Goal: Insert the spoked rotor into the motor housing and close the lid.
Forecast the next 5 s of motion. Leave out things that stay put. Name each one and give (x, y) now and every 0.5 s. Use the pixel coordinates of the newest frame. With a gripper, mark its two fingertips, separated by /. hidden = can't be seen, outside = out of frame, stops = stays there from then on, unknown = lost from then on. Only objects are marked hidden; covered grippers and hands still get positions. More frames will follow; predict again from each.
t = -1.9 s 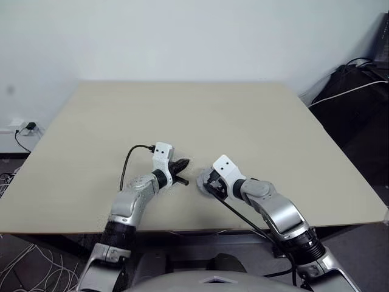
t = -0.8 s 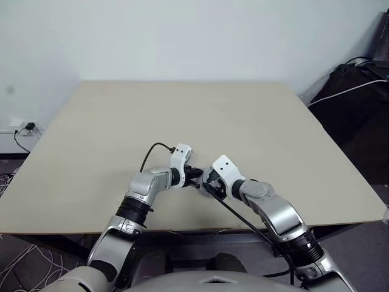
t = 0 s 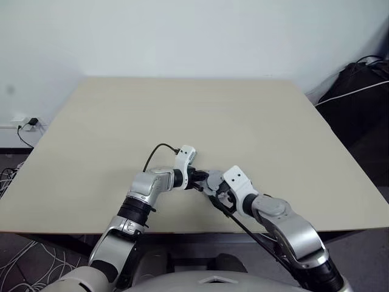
gray round motor housing: (215, 184) (216, 185) (217, 185) (217, 185) (215, 184) (212, 184) (210, 182) (210, 180) (210, 178) (209, 173) (199, 162)
gray round lid: (215, 182) (217, 182) (217, 182) (217, 182) (216, 182) (212, 181) (211, 179) (210, 177) (211, 174) (209, 170) (199, 159)
left gripper: (208, 175)/(202, 190) (210, 176)/(202, 190) (209, 176)/(202, 191) (209, 176)/(201, 191) (207, 175)/(199, 191) (203, 174)/(196, 189) (201, 173)/(195, 188) (201, 173)/(195, 188) (201, 165)/(198, 182) (175, 167)/(173, 182) (170, 176)/(166, 187)
right gripper: (209, 196)/(226, 180) (208, 187)/(231, 186) (215, 181)/(226, 186) (217, 185)/(222, 191) (214, 181)/(219, 190) (207, 181)/(213, 191) (209, 184)/(214, 193) (210, 185)/(215, 194) (211, 183)/(215, 192) (209, 179)/(213, 188) (200, 169)/(204, 178)

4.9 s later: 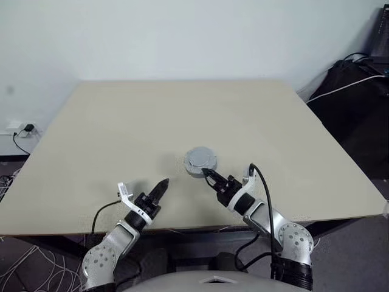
gray round motor housing: (201, 162) (192, 162) (183, 166) (181, 169) (179, 172) (168, 168) (152, 156) (151, 150) (151, 149) (147, 152) (146, 153)
gray round lid: (201, 159) (192, 158) (183, 162) (181, 166) (179, 169) (168, 165) (152, 154) (151, 147) (151, 146) (147, 149) (146, 150)
left gripper: (169, 178)/(164, 189) (176, 169)/(176, 179) (178, 169)/(177, 181) (177, 169)/(176, 182) (177, 169)/(175, 182) (167, 163)/(165, 175) (152, 151)/(150, 162) (151, 143)/(150, 154) (154, 139)/(153, 150) (149, 149)/(147, 159) (142, 167)/(146, 175)
right gripper: (202, 169)/(205, 178) (194, 169)/(198, 178) (186, 174)/(191, 184) (186, 175)/(191, 185) (186, 176)/(191, 186) (190, 176)/(195, 185) (198, 177)/(212, 174) (199, 181)/(219, 169) (197, 185)/(217, 173) (194, 190)/(213, 178) (200, 189)/(219, 177)

